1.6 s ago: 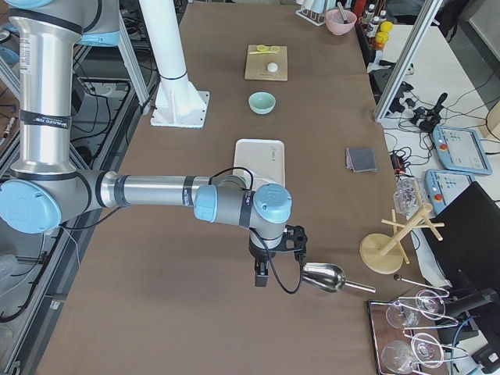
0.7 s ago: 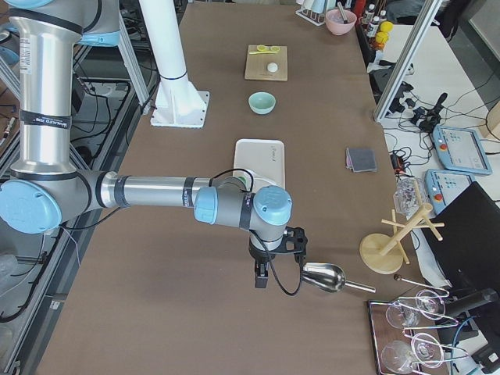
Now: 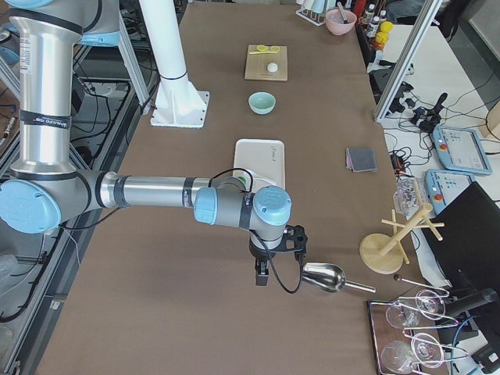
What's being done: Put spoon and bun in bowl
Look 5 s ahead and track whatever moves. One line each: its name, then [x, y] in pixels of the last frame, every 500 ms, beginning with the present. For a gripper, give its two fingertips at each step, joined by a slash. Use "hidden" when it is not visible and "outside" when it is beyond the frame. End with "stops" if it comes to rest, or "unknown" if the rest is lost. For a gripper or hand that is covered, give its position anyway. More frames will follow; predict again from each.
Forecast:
white spoon: [259, 177] [259, 177] [259, 177] [259, 177] [259, 177] [259, 177] [259, 175] [259, 170] [259, 165] [259, 156] [255, 132]
left gripper: [261, 286]/[262, 280] [266, 256]/[267, 251] [271, 226]/[272, 221] [276, 196]/[277, 191] [272, 192]/[274, 187] [268, 188]/[270, 183] [265, 184]/[267, 178] [265, 178]/[268, 173] [266, 172]/[268, 168] [265, 161]/[267, 158] [261, 137]/[263, 133]

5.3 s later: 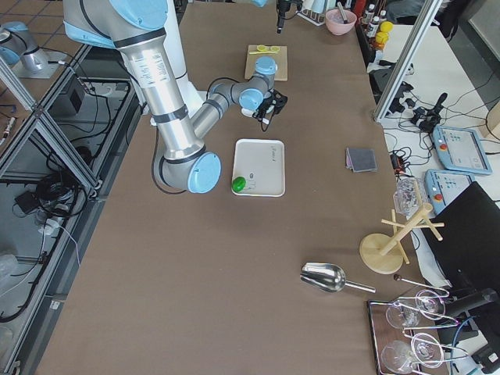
white spoon: [253, 116] [258, 108] [262, 101] [264, 104] [265, 105] [265, 105] [265, 105] [265, 105] hidden hidden hidden
white round bun: hidden hidden hidden hidden hidden hidden hidden [272, 66] [267, 73] [258, 84] hidden
left gripper: [259, 120]/[260, 117] [262, 114]/[263, 111] [265, 107]/[267, 104] [267, 107]/[268, 104] [269, 109]/[271, 106] [271, 111]/[273, 108] [274, 116]/[276, 112] [277, 122]/[280, 118] [278, 130]/[280, 126] [277, 139]/[279, 135] [277, 143]/[280, 139]
right gripper: [279, 34]/[280, 30] [278, 38]/[279, 34] [277, 42]/[278, 38] [273, 47]/[274, 43] [272, 54]/[272, 50] [271, 63]/[272, 58] [271, 67]/[272, 62] [272, 67]/[272, 63] [266, 74]/[267, 70] [257, 84]/[259, 80] [257, 88]/[259, 84]

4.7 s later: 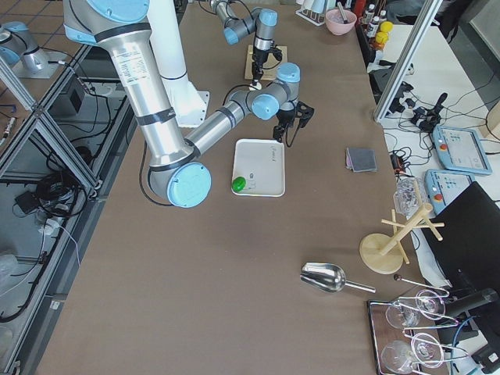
white round bun: [255, 87] hidden hidden hidden hidden [257, 103] stops
left gripper: [277, 141]/[279, 138] [278, 143]/[280, 139] [279, 145]/[281, 141] [282, 152]/[284, 148] [291, 176]/[292, 172] [299, 200]/[301, 195] [297, 218]/[299, 214] [293, 232]/[294, 227] [288, 240]/[289, 235] [284, 248]/[285, 243] [281, 252]/[282, 248]
right gripper: [255, 87]/[256, 84] [258, 89]/[260, 85] [262, 90]/[264, 86] [267, 84]/[269, 80] [275, 56]/[277, 53] [284, 29]/[285, 26] [286, 14]/[287, 11] [286, 7]/[287, 4] outside outside outside

